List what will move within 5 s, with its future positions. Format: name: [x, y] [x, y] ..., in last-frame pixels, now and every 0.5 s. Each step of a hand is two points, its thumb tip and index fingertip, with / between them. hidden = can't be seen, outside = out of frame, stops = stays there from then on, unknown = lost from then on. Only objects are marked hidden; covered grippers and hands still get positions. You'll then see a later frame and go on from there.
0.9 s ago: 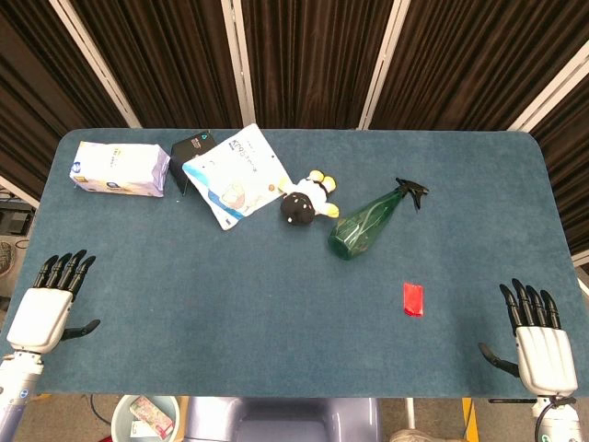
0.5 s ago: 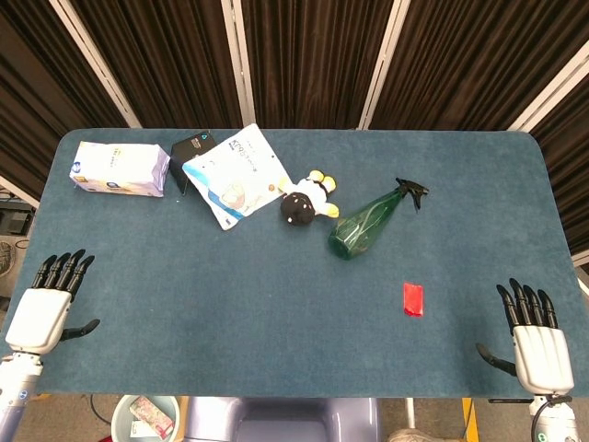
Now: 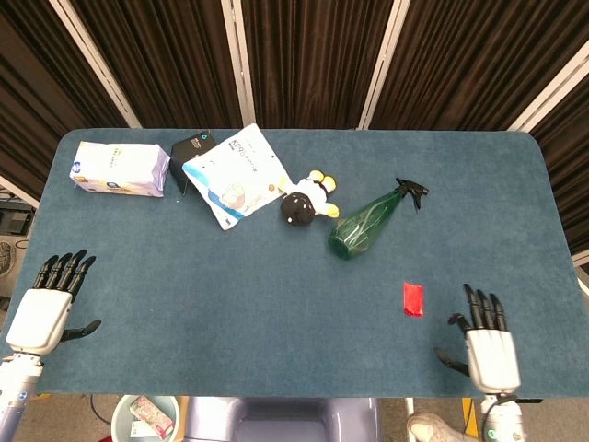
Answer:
red tape strip: [413, 299] [413, 299] [413, 299] [413, 299] [413, 299] [413, 299] [413, 299] [413, 299] [413, 298] [414, 295] [419, 285]
right robot hand: [436, 350]/[450, 322] [412, 336]/[427, 321] [410, 322]/[420, 315] [407, 320]/[418, 310] [407, 316]/[418, 308] [406, 314]/[417, 307] [405, 313]/[414, 309] [405, 311]/[413, 309] [407, 308]/[414, 308] [411, 303]/[417, 304] [421, 286]/[427, 289]

